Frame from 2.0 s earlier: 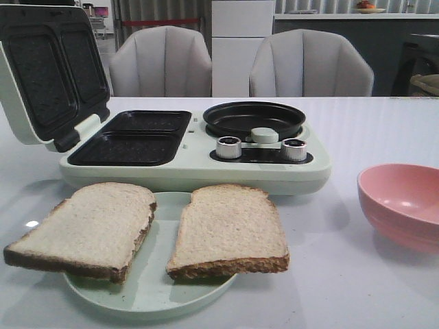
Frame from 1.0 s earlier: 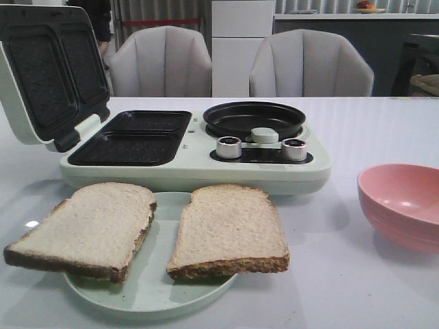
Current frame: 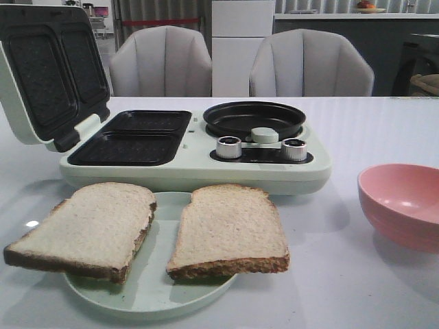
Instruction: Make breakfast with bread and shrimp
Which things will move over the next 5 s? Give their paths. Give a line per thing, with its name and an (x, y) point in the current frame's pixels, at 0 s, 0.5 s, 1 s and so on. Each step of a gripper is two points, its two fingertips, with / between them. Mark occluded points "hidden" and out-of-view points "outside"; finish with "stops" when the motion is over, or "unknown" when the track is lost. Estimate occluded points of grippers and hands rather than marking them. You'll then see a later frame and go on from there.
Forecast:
dark-crusted bread slice: (85, 231) (85, 231) (85, 231) (85, 231) (85, 231) (85, 231) (85, 231) (84, 222) (105, 121) (139, 72) (152, 86)
robot's left gripper: outside outside outside outside outside (47, 208)/(34, 265) (61, 219)/(47, 268) (48, 224)/(42, 245) (38, 81)/(38, 103) (101, 35)/(103, 52) (132, 61)/(134, 73)

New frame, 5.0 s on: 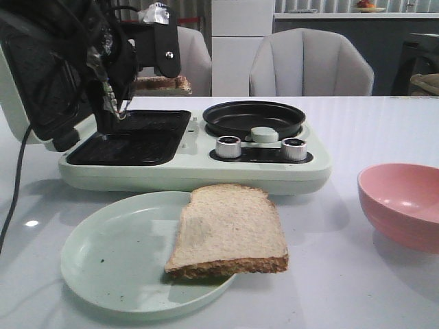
dark-crusted bread slice: (152, 85) (150, 93) (150, 107) (150, 111) stops
golden-crusted bread slice: (228, 232) (228, 232) (228, 232) (228, 232) (228, 232) (228, 232) (228, 232) (228, 232) (228, 232) (227, 233) (234, 216)
robot's left gripper: (131, 58)/(133, 71) (134, 72)/(137, 86) (132, 73)/(137, 97) (120, 67)/(126, 92) outside/(92, 35) outside outside outside outside outside outside
robot's right gripper: outside outside outside outside outside outside outside (314, 185)/(369, 212) (246, 222)/(292, 241) (240, 231)/(275, 245) (245, 220)/(266, 228)

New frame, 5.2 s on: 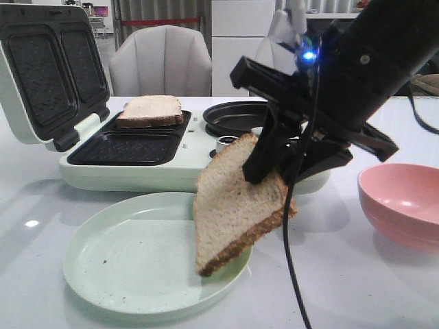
golden-crusted bread slice: (239, 204) (195, 130) (137, 113) (123, 123) (128, 133) (131, 137) stops
robot's right gripper: (245, 179)/(265, 188) (226, 89)/(245, 101) (140, 82)/(156, 93) (124, 104)/(150, 121) (136, 113)/(170, 130) (232, 52)/(274, 50) (358, 22)/(418, 16) outside outside stops

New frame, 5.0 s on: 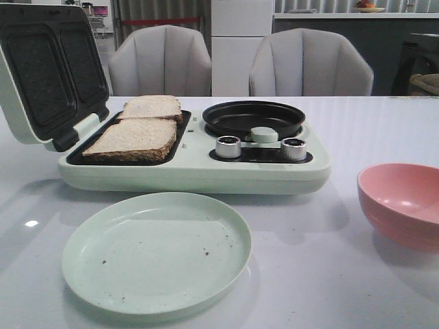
mint green sandwich maker lid: (52, 74) (58, 73) (86, 92) (114, 111) (130, 123) stops
pink bowl: (413, 207) (413, 207) (413, 207) (413, 207) (413, 207) (413, 207) (413, 207) (413, 207) (412, 205) (395, 166) (342, 24)
robot's left gripper: outside (15, 27)/(21, 21) (72, 27)/(77, 21) outside outside outside stops

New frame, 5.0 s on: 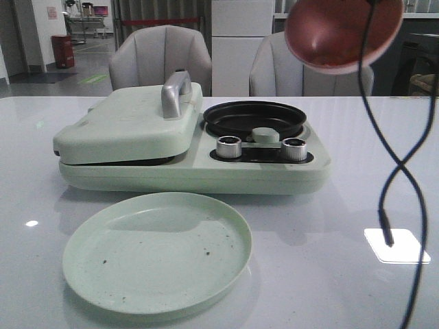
pink bowl: (344, 25) (292, 11) (274, 9) (287, 0) (305, 0) (417, 69) (423, 177) (416, 205) (418, 212) stops
orange shrimp: hidden hidden (258, 65) (249, 103) (245, 130) stops
orange shrimp: hidden hidden (271, 77) (272, 118) (283, 127) stops

